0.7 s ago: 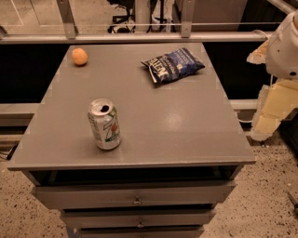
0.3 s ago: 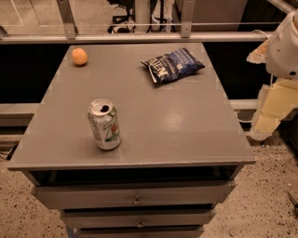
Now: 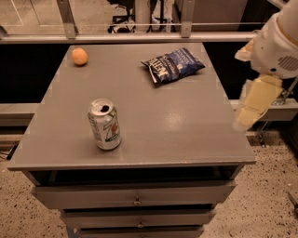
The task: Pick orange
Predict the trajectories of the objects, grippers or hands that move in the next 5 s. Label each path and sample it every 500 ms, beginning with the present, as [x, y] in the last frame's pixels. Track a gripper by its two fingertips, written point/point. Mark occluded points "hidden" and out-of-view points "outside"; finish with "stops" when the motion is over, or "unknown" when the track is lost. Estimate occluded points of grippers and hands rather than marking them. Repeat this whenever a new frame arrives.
robot gripper: [238, 128]/[236, 56] [190, 102]/[200, 45] [164, 89]/[181, 39] [150, 82]/[168, 35] [136, 75]/[156, 31] [109, 67]/[132, 31] [83, 59]/[107, 30] [67, 63]/[90, 33] [59, 67]/[82, 39] [58, 68]/[79, 43] [65, 64]/[79, 48]

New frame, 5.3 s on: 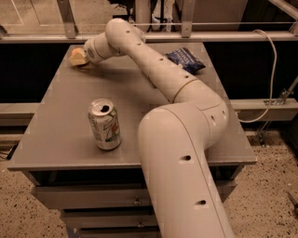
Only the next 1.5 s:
orange: [79, 56] [85, 51] [90, 48] [102, 45]
robot gripper: [70, 61]/[78, 51] [76, 56]/[84, 46] [81, 53]/[87, 44] [93, 52]/[99, 41]

